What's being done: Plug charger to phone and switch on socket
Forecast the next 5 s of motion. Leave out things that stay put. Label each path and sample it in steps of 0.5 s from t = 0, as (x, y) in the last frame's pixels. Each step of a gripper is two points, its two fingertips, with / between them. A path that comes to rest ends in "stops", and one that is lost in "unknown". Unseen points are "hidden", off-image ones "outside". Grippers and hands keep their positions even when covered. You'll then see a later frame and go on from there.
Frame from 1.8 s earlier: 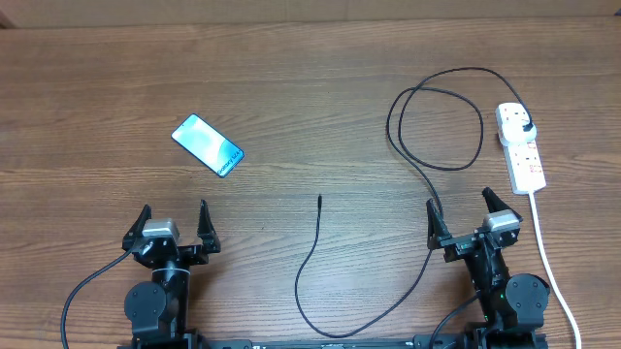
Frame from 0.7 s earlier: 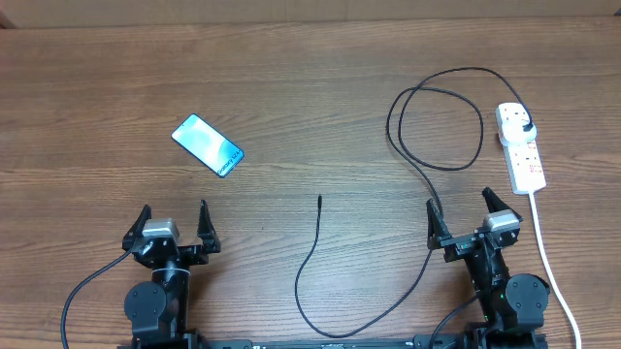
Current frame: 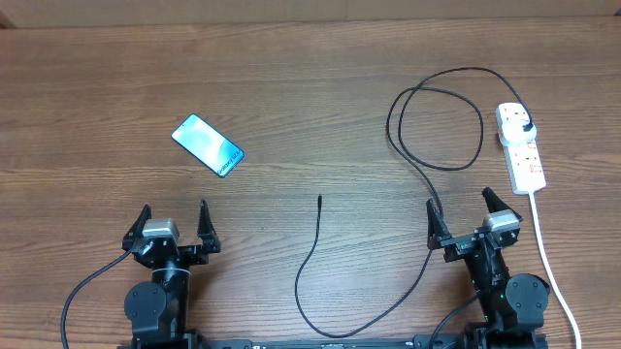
robot's left gripper: (150, 208)/(202, 203) (150, 208)/(202, 203) (150, 208)/(202, 203) (150, 213)/(202, 207) (127, 172)/(183, 161) (164, 145)/(209, 127) (171, 147)/(212, 120) (182, 164)/(218, 136) (188, 165)/(217, 131) (210, 162)/(237, 129) (201, 171)/(227, 137)

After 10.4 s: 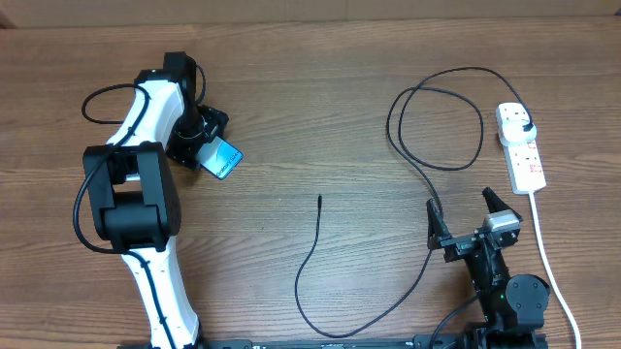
blue-screen smartphone: (207, 147) (206, 148) (206, 148) (206, 148) (206, 145) (213, 133) (231, 130) (250, 128) (253, 127) stops
robot's left gripper: (197, 168)/(218, 136) (198, 167)/(217, 137) (198, 166)/(216, 139) (199, 165)/(216, 139) (202, 163)/(220, 137) (202, 142)/(222, 117) (245, 131)/(262, 102) (254, 145)/(272, 114) stops
robot's right gripper: (432, 201)/(484, 189) (432, 201)/(484, 189) (432, 201)/(484, 189) (432, 201)/(484, 189) (432, 201)/(484, 189) (432, 201)/(484, 189) (432, 201)/(484, 189) (432, 201)/(484, 189) (429, 201)/(481, 186) (424, 195)/(468, 177) (394, 159)/(417, 142)

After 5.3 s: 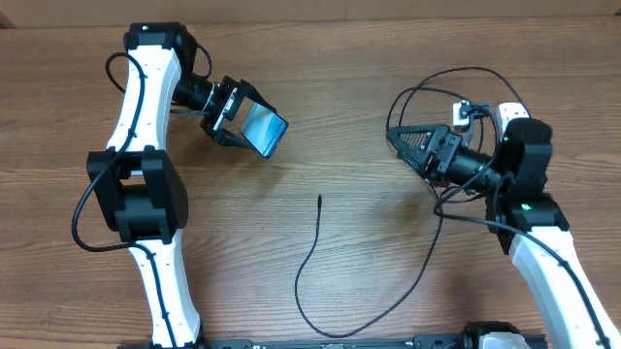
blue-screen smartphone: (255, 126) (272, 128) (293, 135) (317, 144) (334, 150) (345, 153) (347, 154) (355, 160) (357, 160) stops
robot's left gripper: (257, 143)/(273, 112) (267, 143)/(285, 113) (288, 151)/(309, 123) (316, 158)/(339, 131) (325, 161)/(348, 135) (340, 164)/(364, 139) (343, 166)/(367, 140) (351, 170)/(374, 145) (354, 171)/(378, 146) stops
robot's right gripper: (389, 134)/(399, 150) (379, 140)/(389, 159) (336, 159)/(363, 176) (342, 149)/(369, 169) (349, 148)/(378, 171) (354, 149)/(378, 167) (361, 153)/(376, 165) (364, 155)/(375, 164) (367, 155)/(377, 162) (372, 157)/(375, 160) (373, 159)/(375, 160)

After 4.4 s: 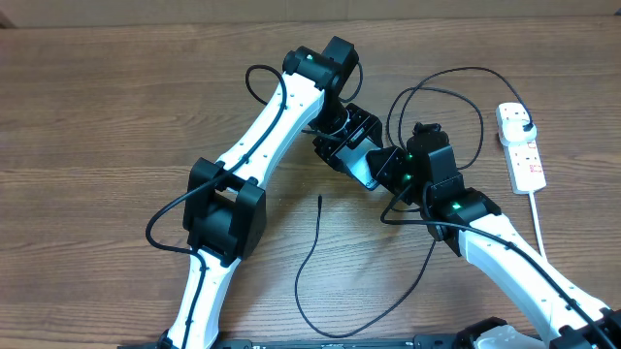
blue-screen smartphone: (359, 161) (360, 161) (362, 165) (348, 138) (331, 103) (337, 97) (346, 85) stops
robot's left gripper: (355, 172)/(379, 147) (355, 172)/(379, 147) (344, 175)/(379, 142) (284, 134)/(316, 95) (280, 95)/(311, 52) (319, 91)/(357, 52) (317, 82)/(354, 43) (321, 79)/(357, 40) (334, 69)/(351, 51) (345, 58)/(350, 53) (346, 56)/(347, 55)
robot's right gripper: (371, 156)/(375, 160) (373, 158)/(375, 160) (374, 160)/(375, 160) (364, 138)/(364, 138) (349, 108)/(349, 109) (350, 104)/(350, 104) (360, 91)/(360, 91) (365, 85)/(365, 85) (362, 87)/(362, 87) (362, 87)/(362, 87) (361, 87)/(358, 91)

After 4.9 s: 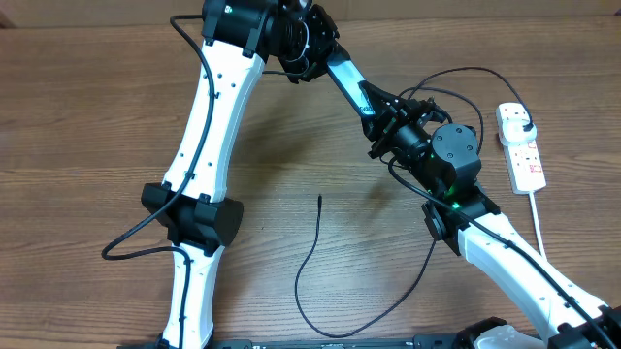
blue-screen smartphone: (349, 83) (346, 84) (322, 86) (239, 90) (236, 85) (233, 80) (231, 78) (236, 78) (240, 78) (241, 78) (241, 67)
robot's left gripper: (344, 60)/(347, 56) (346, 59)/(347, 58) (311, 51)/(311, 51) (238, 64)/(238, 64) (236, 49)/(237, 49) (239, 48)/(239, 48) (239, 48)/(239, 48) (240, 48)/(240, 48) (250, 48)/(251, 47) (250, 48)/(250, 48) (251, 42)/(252, 42)
robot's right gripper: (360, 88)/(358, 91) (365, 79)/(350, 103) (361, 74)/(344, 115) (336, 100)/(347, 126) (348, 114)/(385, 133) (305, 195)/(349, 199) (300, 205)/(344, 209) (306, 216)/(343, 218) (311, 212)/(328, 213) (320, 213)/(320, 213) (304, 202)/(304, 202)

